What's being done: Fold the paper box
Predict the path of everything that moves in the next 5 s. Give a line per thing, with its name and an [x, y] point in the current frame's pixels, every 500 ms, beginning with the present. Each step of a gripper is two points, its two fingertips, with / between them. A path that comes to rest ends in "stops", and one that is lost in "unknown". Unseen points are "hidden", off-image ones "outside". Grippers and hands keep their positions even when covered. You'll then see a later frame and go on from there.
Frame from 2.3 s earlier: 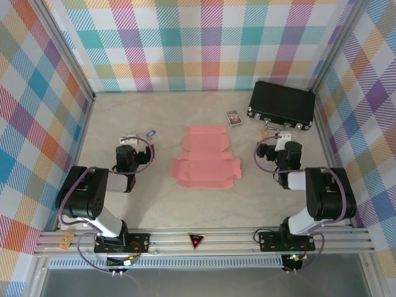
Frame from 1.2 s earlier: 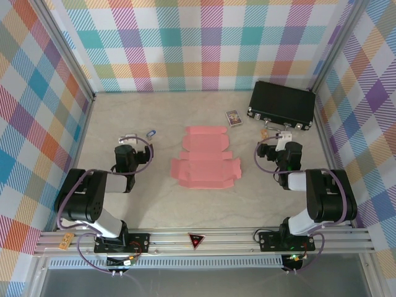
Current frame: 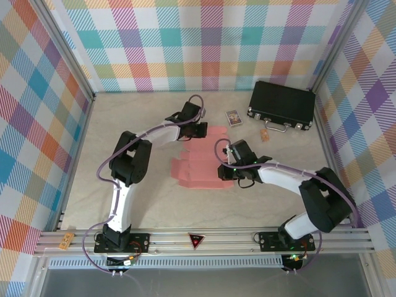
pink paper box: [205, 159] [204, 160] [195, 170] [199, 167] [203, 165] [202, 163] [201, 166] stops
robot's left gripper: [203, 132]/[204, 132] [198, 140]/[198, 140] [180, 165]/[181, 164] [196, 176]/[196, 176] [185, 161]/[185, 161] [181, 178]/[181, 178] [193, 184]/[193, 184] [186, 143]/[191, 143] [181, 134]/[190, 134] [181, 137]/[190, 136] [187, 137]/[192, 137]
robot's right gripper: [219, 174]/[220, 173] [218, 176]/[219, 176] [219, 165]/[219, 165] [213, 149]/[213, 149] [222, 159]/[222, 159] [216, 156]/[217, 156] [210, 151]/[211, 150] [212, 158]/[213, 158] [212, 161]/[213, 161] stops

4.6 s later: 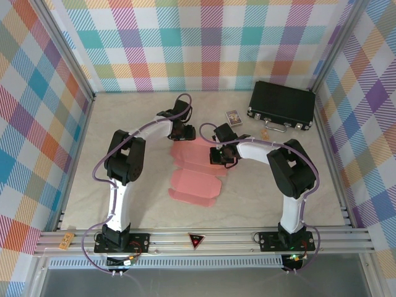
robot's left gripper: [182, 137]/[191, 137] [188, 137]/[193, 137] [194, 138]/[199, 138] [196, 138]/[201, 138] [197, 133]/[198, 133] [208, 152]/[208, 152] [208, 152]/[208, 152] [208, 152]/[208, 152] [207, 153]/[208, 153] [180, 149]/[189, 149] [168, 159]/[178, 158]
robot's right gripper: [212, 161]/[213, 161] [212, 161]/[213, 161] [212, 161]/[212, 161] [212, 161]/[212, 161] [220, 147]/[223, 147] [230, 146]/[238, 148] [228, 146]/[235, 148] [221, 142]/[226, 144] [220, 142]/[224, 143] [215, 157]/[219, 158] [211, 167]/[213, 167]

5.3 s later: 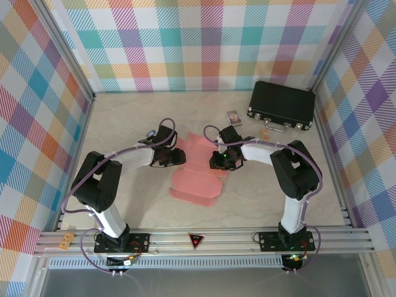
robot's left gripper: [176, 161]/[183, 160] [183, 160]/[187, 159] [188, 157]/[193, 157] [198, 159]/[199, 159] [200, 169]/[200, 169] [199, 169]/[199, 169] [199, 169]/[199, 169] [199, 169]/[199, 169] [200, 169]/[200, 169] [197, 164]/[202, 165] [192, 178]/[193, 178]
robot's right gripper: [211, 167]/[213, 168] [211, 167]/[213, 168] [215, 165]/[217, 166] [223, 166]/[228, 167] [223, 169]/[230, 170] [219, 168]/[226, 169] [224, 169]/[231, 171] [218, 169]/[225, 171] [210, 167]/[215, 168] [217, 151]/[223, 152] [213, 134]/[220, 132]

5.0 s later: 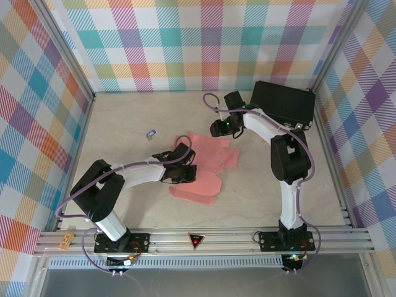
pink paper box: [202, 166] [200, 164] [200, 163] [200, 164] [200, 161] [202, 156] [205, 150] stops
robot's left gripper: [192, 178]/[193, 178] [189, 179]/[189, 179] [188, 178]/[189, 178] [188, 178]/[189, 178] [189, 178]/[189, 178] [190, 175]/[192, 175] [184, 177]/[187, 177] [191, 174]/[191, 174] [196, 172]/[196, 172] [198, 172]/[198, 172] [180, 160]/[187, 158]
robot's right gripper: [213, 134]/[220, 132] [210, 136]/[218, 132] [211, 142]/[218, 137] [210, 142]/[215, 139] [213, 142]/[214, 141] [216, 135]/[217, 135] [219, 129]/[219, 129] [218, 129]/[218, 128] [216, 130]/[216, 129] stops

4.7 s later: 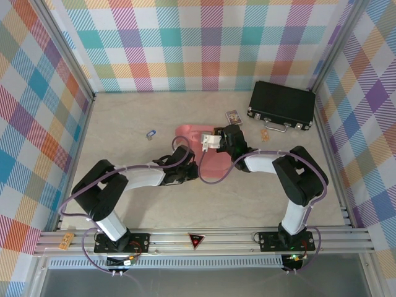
robot's left gripper: [195, 172]/[197, 172] [162, 148]/[170, 145] [156, 133]/[166, 130] [170, 136]/[179, 134] [178, 138]/[185, 137] [184, 138]/[189, 136] [187, 139]/[192, 137] [190, 141]/[193, 141] [191, 142]/[197, 142] [192, 141]/[198, 141] [188, 142]/[194, 142]

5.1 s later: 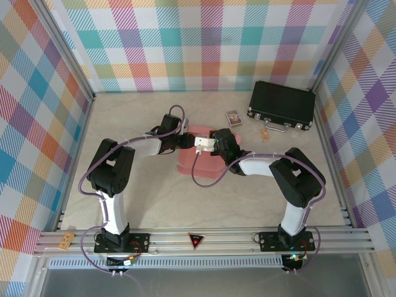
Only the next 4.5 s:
pink paper box: [205, 150] [202, 150] [201, 150] [199, 150] stops
robot's left gripper: [188, 141]/[193, 141] [189, 139]/[189, 139] [188, 139]/[188, 139] [182, 142]/[182, 142] stops
robot's right gripper: [210, 135]/[210, 134] [207, 137]/[208, 136] [205, 143]/[208, 134] [218, 129]/[229, 118] [241, 134]/[251, 129] [229, 144]/[236, 137] [219, 149]/[224, 141] [215, 149]/[220, 142] [211, 147]/[216, 142] [209, 141]/[215, 137]

